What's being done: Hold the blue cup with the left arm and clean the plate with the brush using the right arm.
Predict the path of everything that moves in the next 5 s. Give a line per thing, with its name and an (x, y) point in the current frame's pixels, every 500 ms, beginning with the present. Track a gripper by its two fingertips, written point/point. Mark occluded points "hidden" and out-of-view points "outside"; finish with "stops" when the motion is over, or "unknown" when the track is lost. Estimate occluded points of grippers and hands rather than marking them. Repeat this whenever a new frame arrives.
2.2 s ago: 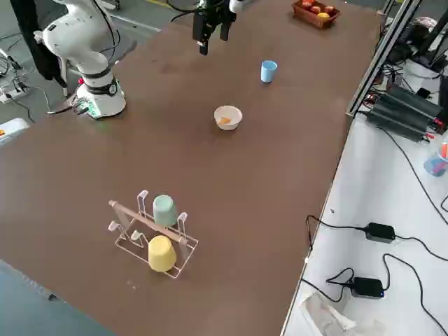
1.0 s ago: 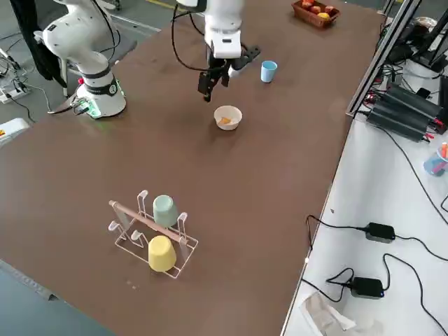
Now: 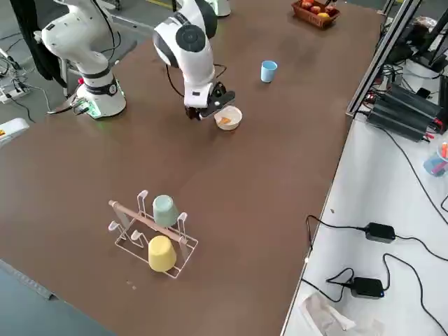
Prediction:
left gripper: (198, 120)/(216, 106) (203, 123)/(217, 108) (207, 126)/(219, 110) (211, 127)/(221, 112) (213, 128)/(222, 113) (215, 129)/(223, 113) (216, 129)/(223, 113) (215, 129)/(222, 114) (215, 129)/(222, 115) stops
right gripper: (314, 4)/(328, 10) (300, 18)/(315, 26) (287, 32)/(302, 41) (277, 44)/(293, 53) (271, 53)/(288, 62) (265, 60)/(283, 70) (262, 64)/(279, 74) (260, 66)/(278, 76) stops

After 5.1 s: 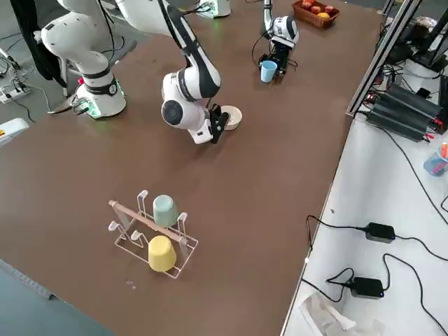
left gripper: (216, 127)/(221, 118) (217, 125)/(220, 119) (218, 123)/(220, 120) (221, 119)/(223, 116) (223, 108)/(225, 105) (225, 92)/(227, 90) (232, 78)/(235, 75) (239, 63)/(242, 61) (246, 48)/(249, 47) (250, 46)/(253, 44) (254, 43)/(257, 42)

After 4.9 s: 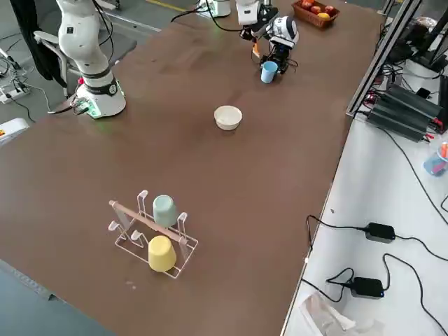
orange brush: (255, 48) (260, 48) (264, 49) (267, 50) (268, 53) (269, 55) (270, 55) (271, 55) (271, 57) (269, 60) (267, 63)
left gripper: (253, 43)/(256, 42) (258, 43)/(260, 41) (262, 43)/(265, 41) (266, 44)/(268, 42) (266, 46)/(269, 44) (267, 48)/(270, 46) (268, 48)/(271, 47) (269, 48)/(272, 47) (269, 50)/(272, 48) (268, 53)/(271, 52) (266, 57)/(269, 55)

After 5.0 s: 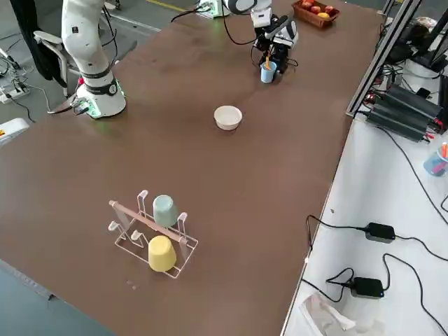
left gripper: (266, 57)/(269, 55) (268, 57)/(271, 56) (270, 57)/(273, 56) (272, 57)/(274, 57) (270, 57)/(273, 56) (268, 57)/(271, 56) (269, 57)/(272, 56) (270, 57)/(273, 57) (267, 62)/(270, 61) (270, 57)/(273, 57) (274, 51)/(277, 51)

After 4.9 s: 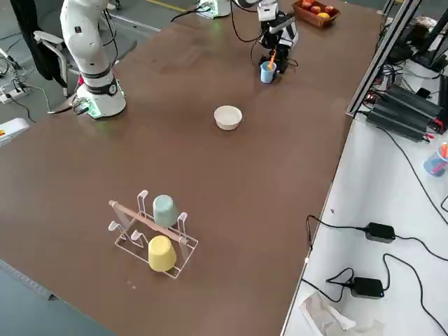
orange brush: (272, 60) (277, 60) (280, 62) (274, 76) (260, 81) (250, 86) (244, 93) (238, 98) (234, 101) (232, 102) hidden
left gripper: (273, 52)/(276, 51) (278, 50)/(281, 49) (281, 51)/(284, 50) (276, 65)/(279, 64) (262, 73)/(265, 71) (252, 79)/(254, 78) (245, 87)/(248, 86) (239, 94)/(242, 92) (234, 97)/(236, 95) (229, 101)/(232, 99) (226, 106)/(229, 104)
right gripper: (261, 70)/(274, 77) (261, 70)/(274, 77) (260, 70)/(274, 77) (260, 70)/(274, 77) (261, 70)/(274, 77) (261, 69)/(276, 76) (262, 67)/(278, 75) (264, 64)/(281, 72) (272, 58)/(289, 64) (281, 47)/(297, 53) (292, 31)/(307, 38)

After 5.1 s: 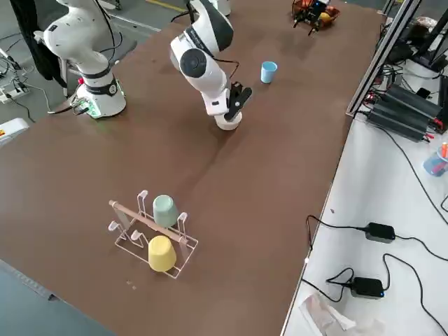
left gripper: (225, 107)/(228, 105) (223, 111)/(226, 108) (221, 113)/(224, 111) (220, 116)/(223, 113) (219, 118)/(222, 115) (218, 121)/(221, 118) (217, 122)/(220, 119) (217, 123)/(220, 121) (217, 125)/(221, 119) (216, 127)/(223, 115) (215, 129)/(225, 111)
right gripper: (294, 27)/(309, 35) (301, 13)/(316, 22) outside outside outside outside outside outside outside outside outside

